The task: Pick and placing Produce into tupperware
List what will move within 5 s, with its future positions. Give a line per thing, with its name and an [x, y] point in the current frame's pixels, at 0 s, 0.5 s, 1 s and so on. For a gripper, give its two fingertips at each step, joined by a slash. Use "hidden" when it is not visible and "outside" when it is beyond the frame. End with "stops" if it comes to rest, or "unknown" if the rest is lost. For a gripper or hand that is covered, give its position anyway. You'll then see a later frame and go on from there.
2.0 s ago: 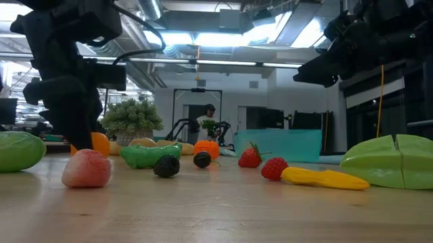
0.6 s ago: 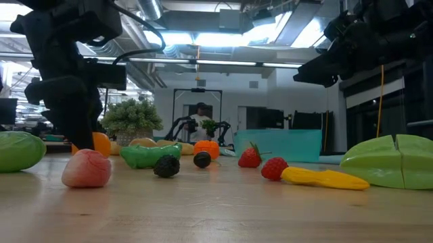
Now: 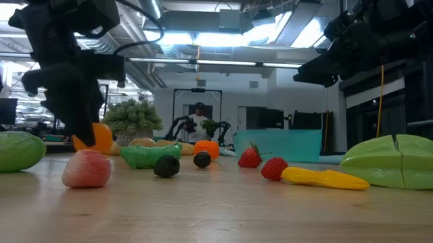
orange toy fruit: [93, 139] [125, 92] [157, 74] [187, 71] [215, 78] [232, 77] [237, 76] stops
robot's left gripper: [100, 143]/[93, 144] [134, 98]/[128, 96] [169, 74]/[164, 70] [190, 78]/[188, 80] [220, 81]/[220, 86] [239, 75]/[240, 82] [239, 74]/[241, 83] stops
robot's right gripper: [299, 71]/[294, 78] [298, 70]/[293, 78] [297, 65]/[293, 76] [296, 61]/[293, 76] [288, 57]/[286, 78] [273, 60]/[275, 84] [245, 58]/[250, 82] [229, 58]/[235, 81] [229, 62]/[236, 83] stops

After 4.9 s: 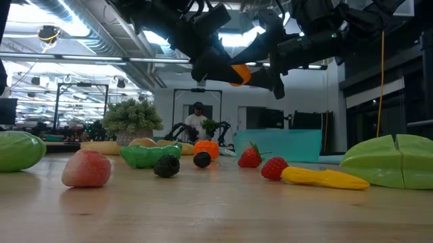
orange toy fruit: [238, 74] [236, 72] [237, 71] [252, 80] [274, 80] [282, 84] [277, 94] [271, 104] [263, 115] [256, 126] [254, 130]
robot's left gripper: [239, 71]/[241, 82] [226, 70]/[228, 86] [213, 63]/[213, 72] [173, 64]/[172, 64] [164, 62]/[163, 60] [160, 66]/[160, 63] [145, 55]/[144, 49] [144, 56]/[143, 51] [143, 60]/[142, 56] stops
robot's right gripper: [230, 64]/[235, 81] [230, 62]/[234, 79] [232, 62]/[235, 78] [244, 76]/[248, 89] [270, 73]/[273, 82] [281, 87]/[284, 92] [283, 92]/[284, 96] [270, 106]/[273, 109] [259, 117]/[262, 118] [252, 126]/[256, 127] [246, 130]/[251, 134]

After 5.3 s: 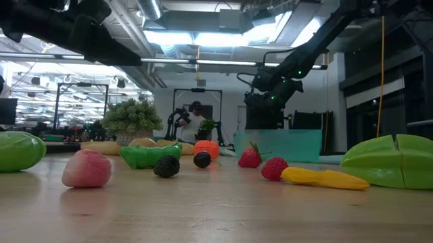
robot's left gripper: [142, 64]/[140, 61] [142, 64]/[140, 61] [142, 63]/[140, 61] [142, 63]/[140, 61] [140, 65]/[138, 63] [136, 57]/[128, 51] [134, 52]/[119, 43] [133, 52]/[118, 42] [133, 52]/[118, 42] [133, 52]/[118, 42] [132, 55]/[118, 43]
robot's right gripper: [244, 135]/[249, 139] [244, 135]/[250, 139] [244, 135]/[250, 140] [240, 130]/[247, 135] [247, 110]/[252, 116] [265, 86]/[266, 90] [270, 82]/[269, 84] [268, 77]/[268, 81] [286, 84]/[282, 88] [335, 53]/[322, 64] [391, 79]/[366, 87]

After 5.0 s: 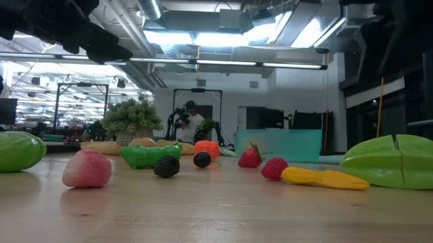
green toy starfruit: [394, 162] [394, 162] [394, 162] [394, 162] [369, 161] [360, 161] [356, 161] [353, 161] [351, 159] [348, 148] [339, 122]
robot's left gripper: [132, 55]/[118, 43] [132, 56]/[118, 44] [131, 58]/[117, 45] [130, 61]/[116, 49] [128, 65]/[114, 53] stops
robot's right gripper: [391, 79]/[366, 87] [412, 86]/[378, 95] [411, 82]/[381, 96] [431, 119]/[393, 127] [414, 164]/[383, 159] [384, 169]/[360, 162] [363, 165]/[342, 159] [366, 180]/[342, 170] [356, 185]/[336, 175] [356, 184]/[340, 177] [329, 122]/[321, 126]

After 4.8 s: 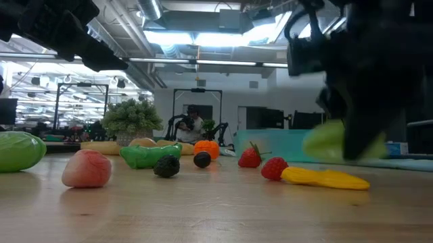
green toy starfruit: [346, 142] [330, 92] [319, 61] [316, 63] [306, 70] [294, 81] [282, 92] [288, 90] [282, 110] [276, 130] hidden
robot's left gripper: [127, 67]/[112, 57] [125, 70]/[111, 60] [126, 70]/[111, 60] [128, 65]/[113, 55] [139, 60]/[131, 55] [140, 72]/[137, 68] [140, 75]/[136, 71] [138, 80]/[135, 77] stops
robot's right gripper: [348, 160]/[335, 159] [313, 76]/[310, 79] [309, 67]/[307, 74] [310, 61]/[303, 72] [295, 69]/[295, 76] [288, 79]/[292, 86] [269, 95]/[278, 99] [276, 97]/[286, 100] [276, 105]/[285, 106] [270, 134]/[280, 134] [268, 138]/[277, 139]

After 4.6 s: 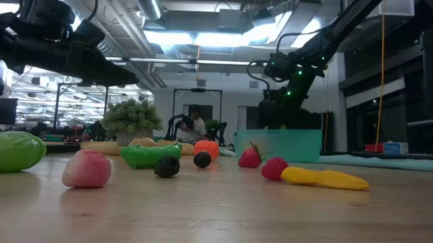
robot's left gripper: [138, 81]/[135, 78] [138, 82]/[134, 78] [138, 82]/[134, 78] [138, 82]/[135, 78] [138, 81]/[135, 77] [138, 78]/[131, 74] [135, 76]/[127, 70] [127, 87]/[125, 80] [135, 93]/[147, 86] [133, 105]/[146, 103] [135, 104]/[148, 102]
robot's right gripper: [269, 136]/[278, 136] [268, 138]/[277, 139] [262, 135]/[274, 135] [254, 123]/[263, 123] [239, 100]/[245, 101] [234, 82]/[235, 87] [246, 78]/[242, 86] [247, 86]/[244, 93] [248, 91]/[245, 98] [247, 97]/[247, 102] [249, 101]/[249, 108]

